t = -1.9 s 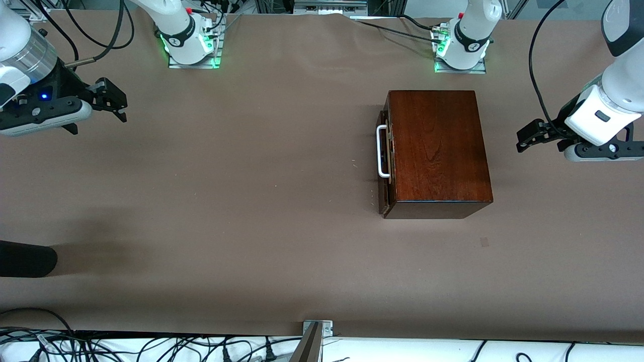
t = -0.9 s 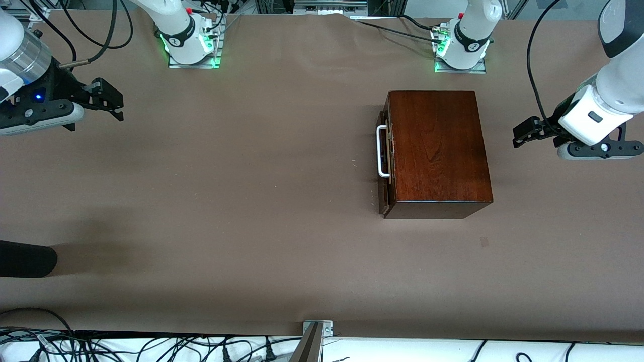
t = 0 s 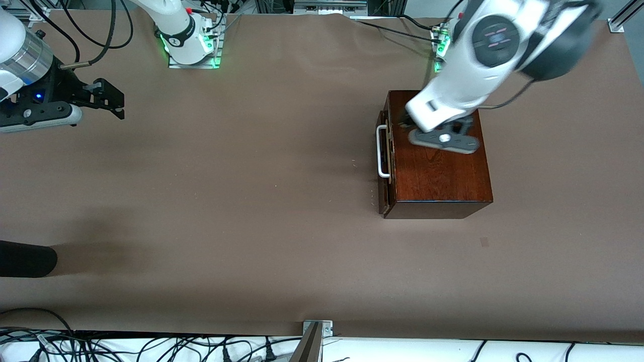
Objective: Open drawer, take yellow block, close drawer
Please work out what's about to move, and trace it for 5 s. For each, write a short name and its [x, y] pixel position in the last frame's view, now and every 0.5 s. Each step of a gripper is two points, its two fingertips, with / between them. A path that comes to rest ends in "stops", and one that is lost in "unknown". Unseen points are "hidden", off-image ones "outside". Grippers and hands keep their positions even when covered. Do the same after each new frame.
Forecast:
wooden drawer with white handle: [414, 153] [414, 153] [414, 153] [414, 153] [410, 153] [396, 153] [385, 153] [377, 153] stops
robot's left gripper: [413, 125]/[449, 132] [364, 136]/[396, 138] [358, 142]/[387, 142] [356, 146]/[383, 145] [350, 151]/[377, 150] [337, 151]/[364, 150] [320, 151]/[347, 150] [314, 151]/[342, 150] [314, 147]/[344, 148] [361, 143]/[397, 141] [450, 153]/[491, 157]
robot's right gripper: [77, 122]/[121, 116] [79, 122]/[123, 116] [83, 122]/[125, 115] [83, 122]/[125, 115] [84, 122]/[126, 115] [84, 122]/[127, 115] [84, 122]/[127, 115] [84, 122]/[126, 115] [84, 122]/[126, 115] [84, 122]/[127, 115] [125, 126]/[165, 114]

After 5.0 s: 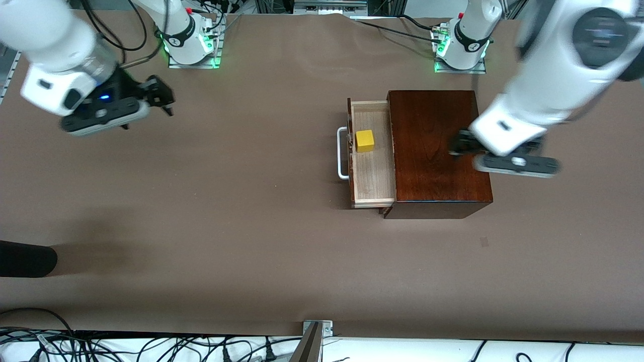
yellow block: [364, 141] [364, 141] [364, 141] [364, 141] [364, 141] [364, 141] [364, 142] [364, 143] [358, 137] [305, 149] [221, 170]
robot's left gripper: [460, 154]/[501, 158] [523, 152]/[564, 154] [528, 148]/[569, 150] [525, 148]/[566, 150] [525, 147]/[566, 150] [525, 147]/[566, 151] [525, 146]/[566, 151] [525, 146]/[566, 151] [523, 144]/[564, 148] [493, 114]/[527, 134] [424, 107]/[442, 136]
robot's right gripper: [131, 125]/[172, 113] [219, 121]/[251, 101] [318, 113]/[335, 87] [358, 132]/[359, 105] [363, 146]/[358, 120] [369, 147]/[364, 122] [366, 151]/[362, 126] [365, 151]/[363, 137] [364, 140]/[366, 124] [295, 161]/[307, 144] [208, 183]/[226, 171]

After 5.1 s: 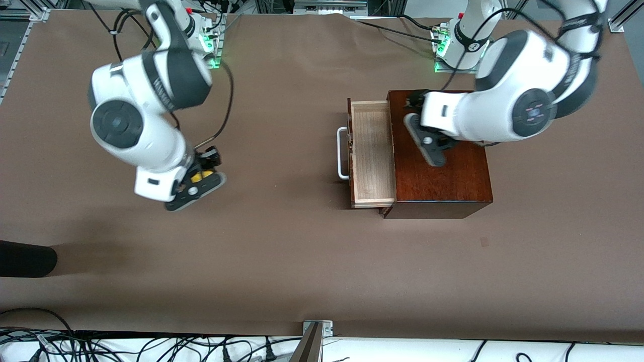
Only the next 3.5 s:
wooden drawer with white handle: [373, 153] [373, 153] [373, 153] [377, 153] [395, 153] [412, 153] stops
yellow block: [201, 175] [184, 176] stops
robot's left gripper: [411, 107]/[428, 135] [351, 108]/[362, 138] [328, 129]/[328, 157] [340, 135]/[339, 162] [358, 134]/[358, 162] [373, 134]/[375, 162] [377, 138]/[380, 167] [411, 142]/[424, 176]
robot's right gripper: [194, 180]/[212, 170] [172, 179]/[189, 174] [175, 177]/[190, 173] [175, 175]/[190, 172] [167, 178]/[192, 174] [133, 183]/[165, 177] [106, 145]/[145, 136] [99, 127]/[139, 117]

